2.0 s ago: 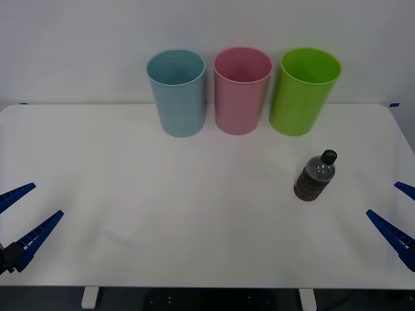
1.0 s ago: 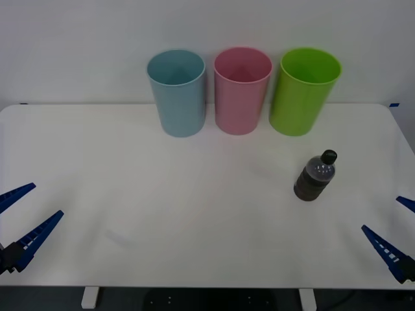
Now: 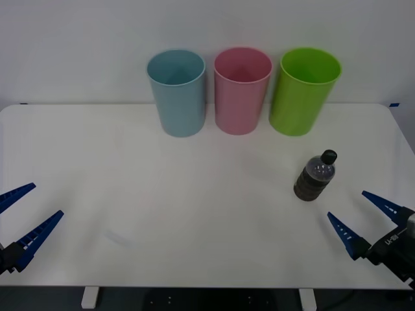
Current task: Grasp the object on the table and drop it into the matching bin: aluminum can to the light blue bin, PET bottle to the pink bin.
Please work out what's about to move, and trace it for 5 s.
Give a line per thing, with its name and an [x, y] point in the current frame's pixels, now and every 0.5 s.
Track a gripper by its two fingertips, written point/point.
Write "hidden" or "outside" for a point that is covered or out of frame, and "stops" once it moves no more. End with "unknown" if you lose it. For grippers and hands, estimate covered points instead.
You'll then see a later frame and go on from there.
PET bottle with dark liquid and black cap: [315, 176] [315, 176] [315, 176] [315, 176] [315, 176] [315, 176] [314, 176] [317, 171] [321, 153] [326, 128] [328, 93]
robot's right gripper: [333, 214]/[364, 194] [320, 207]/[351, 188] [308, 196]/[338, 179] [299, 187]/[328, 171] [294, 181]/[322, 166] [292, 180]/[320, 165] [302, 174]/[310, 170] [303, 168]/[309, 165] [306, 158]/[312, 154] [309, 130]/[315, 128] [311, 94]/[316, 92]

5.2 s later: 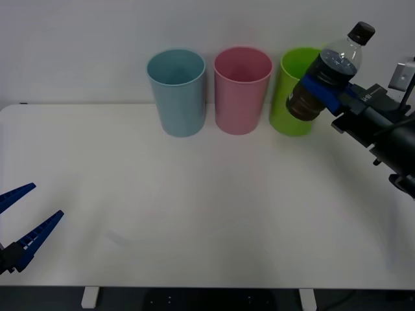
PET bottle with dark liquid and black cap: [327, 75] [312, 45] [287, 27] [271, 21] [257, 18] [251, 21] [248, 36] [240, 94] [240, 100] stops
robot's right gripper: [308, 75]/[314, 73] [293, 43]/[300, 40] [271, 25]/[277, 22] [254, 17]/[261, 15] [246, 15]/[253, 13] [238, 19]/[246, 16] [230, 20]/[255, 11] [229, 20]/[264, 6] [245, 37]/[278, 19] [276, 67]/[305, 45] [303, 105]/[331, 80]

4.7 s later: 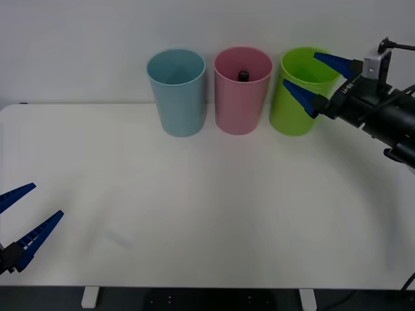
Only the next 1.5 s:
robot's right gripper: [285, 79]/[313, 55] [311, 119]/[339, 92] [324, 167]/[352, 136] [332, 215]/[356, 179]

